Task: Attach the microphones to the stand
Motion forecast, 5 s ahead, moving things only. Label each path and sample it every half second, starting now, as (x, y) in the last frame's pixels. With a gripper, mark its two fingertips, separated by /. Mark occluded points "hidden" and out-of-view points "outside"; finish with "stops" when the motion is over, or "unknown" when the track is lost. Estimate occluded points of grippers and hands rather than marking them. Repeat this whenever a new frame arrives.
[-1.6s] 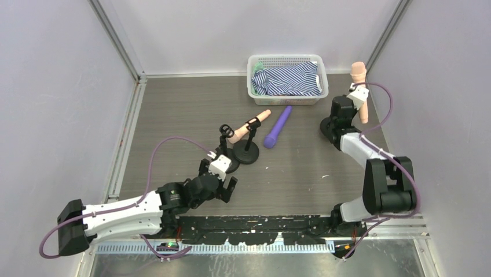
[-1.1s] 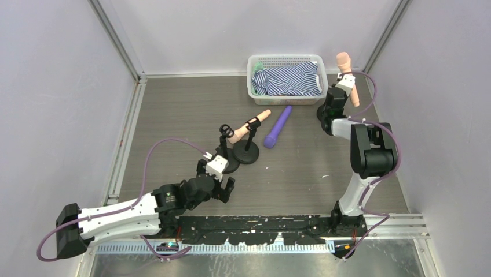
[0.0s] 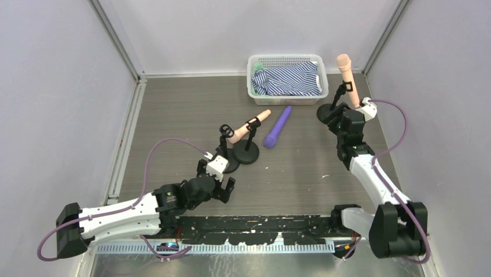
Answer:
purple microphone: (278, 127) (278, 127) (278, 127) (278, 127) (278, 127) (290, 127) (311, 126) (318, 127) (295, 131) (266, 137) (260, 146)
robot's left gripper: (214, 173)/(233, 185) (214, 173)/(233, 185) (214, 173)/(233, 185) (214, 173)/(233, 185) (214, 173)/(233, 185) (214, 173)/(233, 186) (210, 171)/(231, 182) (206, 169)/(226, 178) (213, 149)/(235, 162) (211, 131)/(235, 144) (224, 136)/(244, 156)
robot's right gripper: (329, 113)/(340, 123) (299, 126)/(313, 134) (277, 119)/(292, 127) (272, 120)/(288, 125) (271, 129)/(285, 132) (276, 136)/(284, 137) (301, 134)/(309, 136) (313, 133)/(321, 135) (293, 133)/(302, 130) (272, 149)/(278, 140) (264, 146)/(266, 137)

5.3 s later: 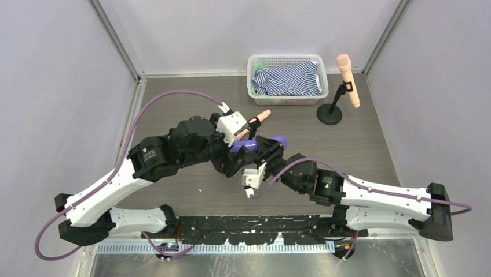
purple microphone: (254, 145) (259, 148) (256, 154) (252, 157) (252, 157) (243, 154) (236, 144) (235, 140) (238, 142) (241, 144) (276, 137)
robot's left gripper: (229, 140)/(247, 162) (230, 143)/(244, 166) (239, 151)/(248, 169) (243, 155)/(248, 168) (244, 159)/(247, 167) (236, 157)/(241, 164) (228, 147)/(234, 153) (229, 145)/(235, 150) (233, 146)/(239, 152) (230, 147)/(238, 155) (213, 149)/(233, 161)
robot's right gripper: (256, 145)/(256, 137) (262, 147)/(264, 139) (258, 154)/(259, 145) (255, 156)/(255, 148) (255, 156)/(255, 148) (262, 157)/(266, 139) (264, 144)/(281, 129) (251, 130)/(260, 134) (240, 123)/(244, 131) (237, 127)/(241, 132) (281, 124)/(289, 126)

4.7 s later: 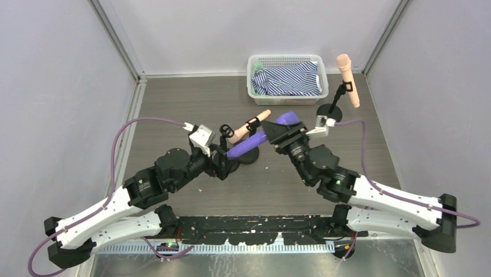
purple microphone: (265, 134) (286, 139) (298, 144) (304, 147) (305, 148) (305, 149) (305, 150) (310, 151) stops
black microphone stand: (226, 152) (226, 152) (226, 151) (226, 151) (227, 154) (227, 158) (227, 160) (227, 160) (227, 164) (228, 168) (226, 171)
robot's left gripper: (218, 146)/(237, 158) (206, 144)/(227, 152) (213, 134)/(227, 141) (225, 136)/(228, 139) (223, 136)/(226, 138) (224, 141)/(228, 143) (214, 148)/(228, 152) (217, 150)/(236, 159) (224, 143)/(236, 150) (230, 144)/(231, 145) (225, 147)/(229, 148)
robot's right gripper: (263, 121)/(268, 125) (286, 129)/(295, 130) (294, 134)/(303, 135) (297, 136)/(307, 138) (296, 137)/(306, 139) (296, 138)/(306, 139) (296, 139)/(306, 140) (302, 140)/(311, 141) (304, 141)/(313, 142) (302, 142)/(311, 143) (300, 142)/(309, 143)

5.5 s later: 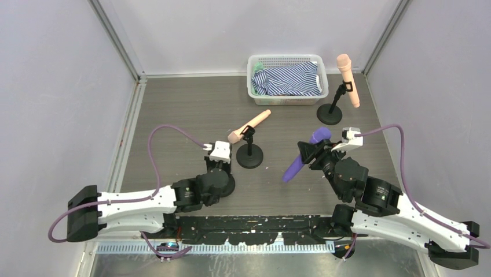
purple microphone: (308, 153) (307, 153) (306, 154) (304, 155) (304, 155) (304, 155) (301, 155) (293, 155) (259, 133) (228, 114) (224, 117)
black microphone stand: (220, 174) (219, 176) (219, 176) (218, 175) (218, 172) (213, 161) (211, 153) (219, 159) (219, 161) stops
robot's left gripper: (222, 149)/(227, 150) (213, 157)/(228, 159) (211, 162)/(231, 170) (216, 160)/(229, 165) (223, 166)/(227, 169) (209, 149)/(215, 150) (210, 143)/(216, 144) (218, 151)/(223, 152) (218, 154)/(223, 156) stops
robot's right gripper: (299, 143)/(309, 143) (299, 143)/(308, 144) (299, 143)/(308, 144) (297, 144)/(307, 145) (296, 144)/(306, 145) (295, 144)/(305, 145) (294, 145)/(304, 145) (284, 146)/(293, 145) (244, 122)/(254, 118) (217, 103)/(227, 99) (212, 104)/(222, 100)

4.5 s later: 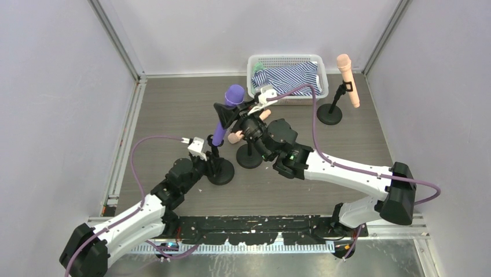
purple microphone: (228, 114) (224, 117) (221, 120) (215, 119) (212, 119) (211, 118) (209, 117) (211, 116) (211, 116) (210, 118) (210, 127)
robot's left gripper: (217, 156)/(222, 157) (217, 156)/(222, 158) (215, 157)/(224, 160) (211, 158)/(225, 163) (212, 161)/(225, 166) (212, 161)/(225, 166) (212, 161)/(225, 166) (212, 161)/(225, 166) (212, 161)/(225, 166) (212, 161)/(226, 166) (216, 163)/(230, 171)
robot's right gripper: (217, 103)/(227, 99) (212, 103)/(222, 100) (209, 107)/(219, 104) (203, 104)/(213, 101) (201, 104)/(212, 101) (202, 108)/(213, 104) (198, 102)/(208, 99) (202, 101)/(212, 99) (202, 101)/(213, 98) (197, 110)/(206, 103) (196, 122)/(201, 111)

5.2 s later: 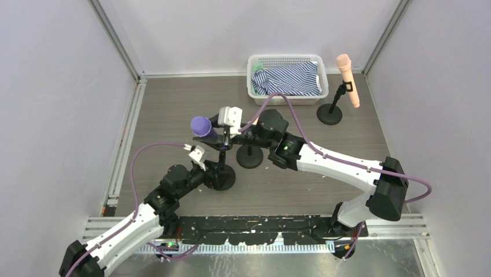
purple microphone: (209, 134) (214, 153) (216, 155) (212, 155) (213, 145) (222, 140) (230, 135) (238, 127) (242, 123) (240, 125) (238, 125)
robot's left gripper: (218, 164)/(231, 172) (221, 164)/(233, 173) (227, 164)/(238, 174) (229, 154)/(239, 163) (236, 153)/(242, 159) (238, 153)/(242, 158) (233, 152)/(238, 156) (231, 151)/(236, 155) (227, 152)/(232, 155) stops
robot's right gripper: (195, 136)/(197, 123) (203, 161)/(202, 148) (204, 164)/(202, 151) (198, 165)/(197, 152) (197, 152)/(198, 139) (207, 146)/(210, 133) (217, 138)/(222, 126) (224, 124)/(231, 115) (231, 121)/(240, 115) (229, 123)/(238, 118) (228, 126)/(236, 120)

